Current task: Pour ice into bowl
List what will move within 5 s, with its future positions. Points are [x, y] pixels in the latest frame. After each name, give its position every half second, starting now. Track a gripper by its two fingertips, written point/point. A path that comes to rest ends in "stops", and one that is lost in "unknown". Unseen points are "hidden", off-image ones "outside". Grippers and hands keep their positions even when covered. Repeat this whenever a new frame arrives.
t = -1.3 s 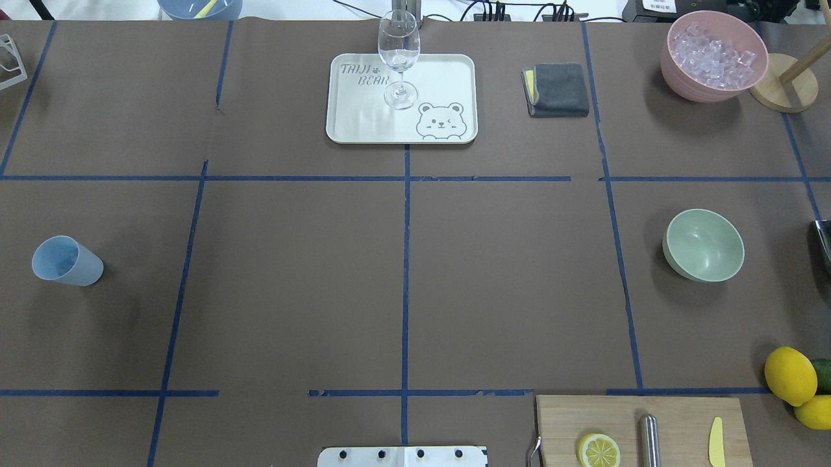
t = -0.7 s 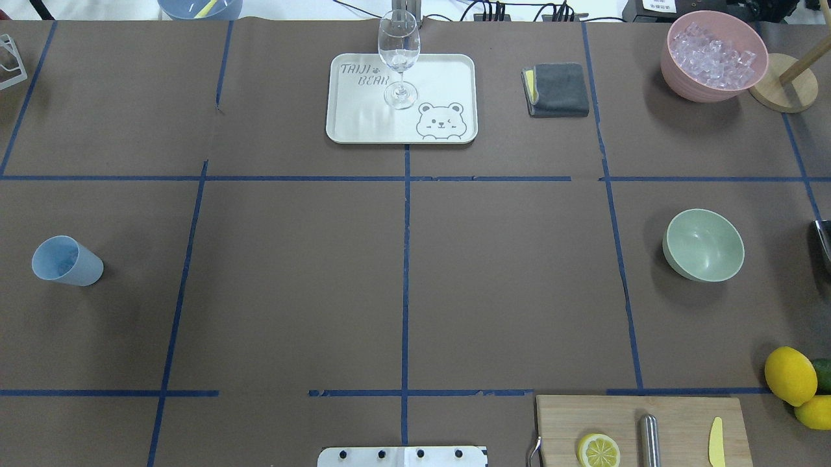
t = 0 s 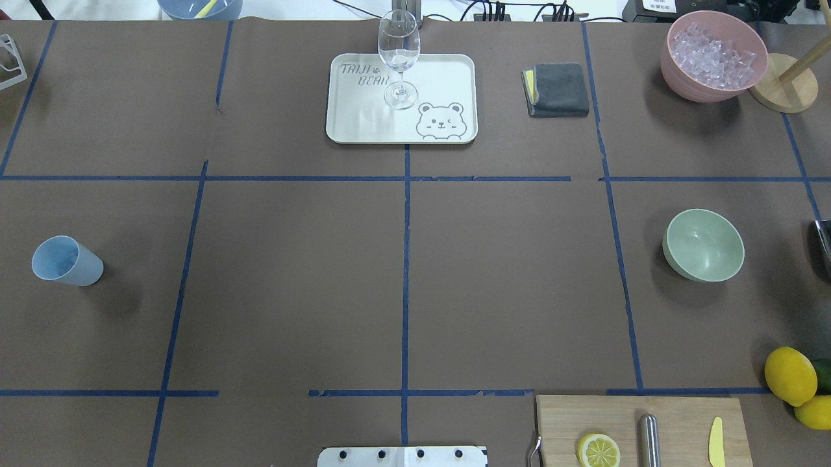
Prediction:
green bowl: [702, 245] [702, 245] [702, 245] [701, 244] [689, 237] [677, 229] [593, 213] [465, 223] [365, 243] [330, 243] [311, 244]
robot's left gripper: outside outside outside outside outside outside/[5, 213] outside outside/[40, 260] [10, 285]/[64, 286] [17, 295]/[70, 296] [31, 291]/[83, 293]
robot's right gripper: outside [745, 177]/[787, 182] [720, 219]/[761, 223] [715, 244]/[757, 246] [721, 249]/[738, 250] [718, 245]/[720, 246] [630, 215]/[631, 215] [481, 242]/[483, 243] [392, 250]/[395, 251] [358, 250]/[360, 250] [347, 250]/[349, 251]

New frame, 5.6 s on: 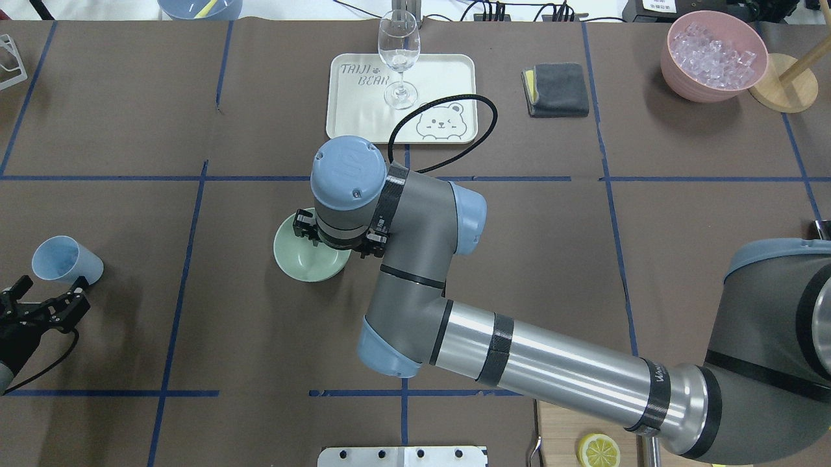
light blue cup: [68, 262] [68, 262] [65, 261] [63, 260] [59, 259] [74, 235] [111, 204] [198, 187] [243, 176] [268, 189] [262, 203]
small pile of ice cubes: hidden hidden hidden hidden hidden hidden hidden [203, 192] [245, 181] [266, 195] [257, 208]
robot's left gripper: [31, 279]/[83, 280] [51, 279]/[101, 280] [44, 268]/[95, 269] [43, 262]/[93, 262] [50, 261]/[98, 261] [66, 242]/[102, 242] [109, 197]/[145, 201] [197, 185]/[232, 195] [229, 177]/[265, 191] [248, 185]/[281, 204] [236, 185]/[263, 206]
robot's right gripper: [320, 242]/[359, 252] [336, 228]/[387, 241] [381, 221]/[432, 230] [394, 221]/[445, 230] [397, 222]/[448, 230] [400, 223]/[451, 231] [420, 230]/[470, 238] [435, 235]/[485, 243] stops

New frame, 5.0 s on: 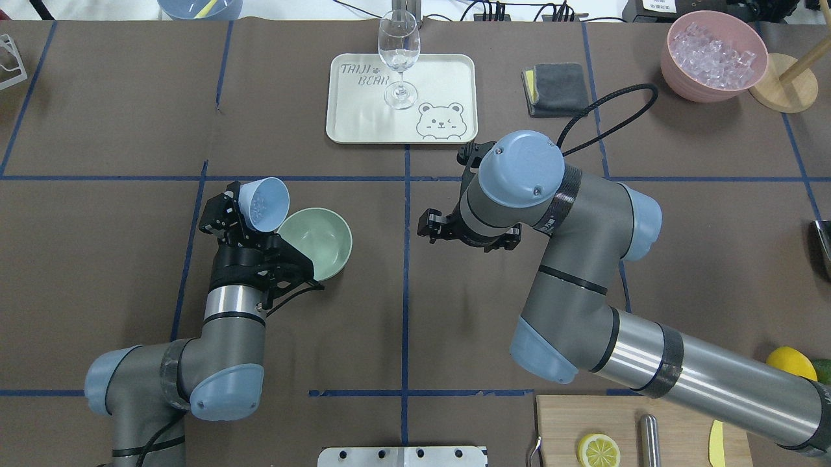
light blue cup: [261, 204] [251, 206] [243, 205] [240, 201] [239, 200] [239, 200] [243, 202] [241, 215] [203, 219] [145, 209] [98, 211]
small pile of ice cubes: [256, 209] hidden hidden [296, 239] [313, 251] stops
robot's left gripper: [235, 184]/[261, 206] [233, 180]/[247, 202] [233, 177]/[236, 199] [234, 175]/[228, 195] [234, 175]/[227, 195] [234, 174]/[227, 194] [236, 169]/[233, 194] [226, 186]/[235, 217] [177, 207]/[208, 234] [118, 201]/[159, 219] [67, 212]/[104, 225]
robot's right gripper: [433, 239]/[483, 247] [433, 239]/[482, 247] [432, 239]/[482, 247] [431, 240]/[481, 248] [430, 240]/[480, 248] [430, 240]/[479, 248] [430, 240]/[480, 248] [429, 239]/[479, 247] [426, 238]/[476, 246] [418, 236]/[469, 244] [389, 235]/[440, 245]

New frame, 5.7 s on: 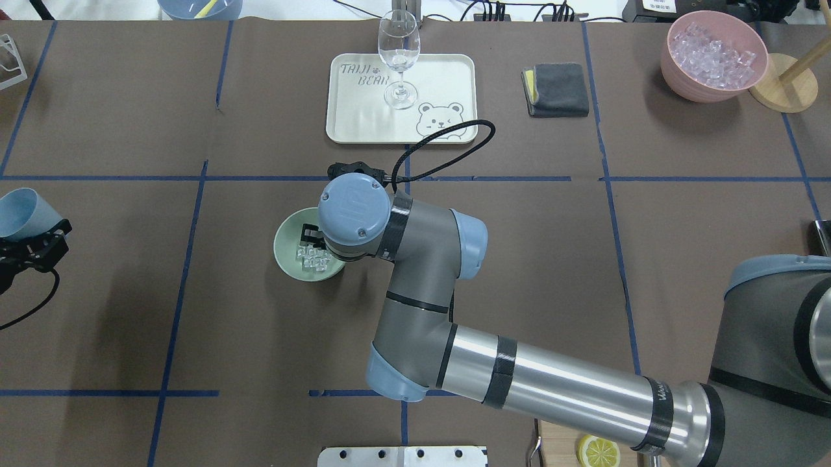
green bowl: [312, 245] [307, 249] [308, 245] [322, 220] [337, 195] [369, 189] [409, 193] [449, 197] [522, 211] [604, 228] [685, 246]
light blue cup: [27, 215] [35, 218] [43, 222] [53, 232] [63, 242] [67, 247] stops
small pile of ice cubes: [314, 256] [310, 259] [310, 255] [324, 231] [338, 207] [370, 202] [409, 205] [449, 208] [517, 223] [592, 239] [667, 256]
robot's left gripper: [30, 219]/[67, 224] [39, 220]/[75, 224] [46, 224]/[81, 227] [59, 236]/[93, 238] [57, 245]/[101, 247] [52, 250]/[100, 253] [41, 262]/[89, 269] [30, 281]/[78, 293] [13, 274]/[62, 290] outside/[36, 234] outside/[18, 169]
robot's right gripper: [323, 244]/[371, 251] [329, 255]/[355, 258] [337, 252]/[339, 253] [335, 223]/[338, 223] [371, 201]/[374, 201] [401, 192]/[404, 193] [423, 190]/[426, 191] [478, 199]/[480, 199] [560, 227]/[563, 226] [652, 241]/[655, 240] [713, 243]/[716, 243]

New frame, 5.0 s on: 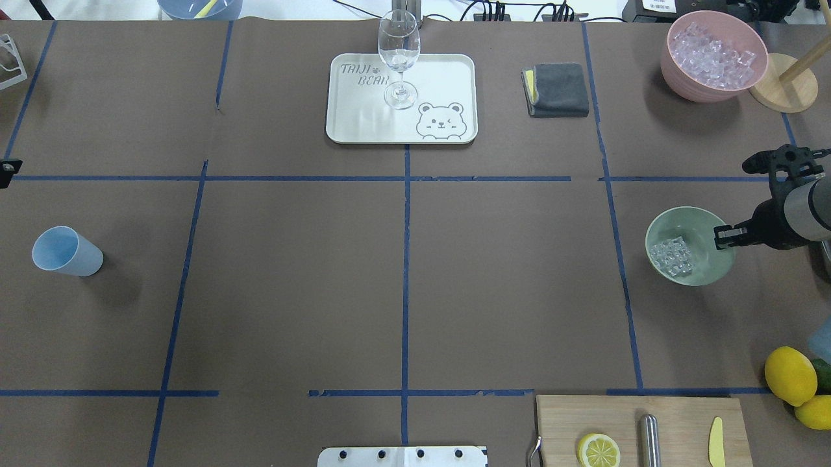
green bowl: [689, 246] [709, 248] [723, 249] stops
small pile of ice cubes: [671, 257] [692, 258] [706, 258] stops
robot's left gripper: outside/[17, 167] outside outside outside outside outside outside stops
robot's right gripper: [715, 244]/[718, 243] [737, 250]/[739, 250] [748, 240]/[772, 240] [805, 213]/outside outside outside outside outside outside stops

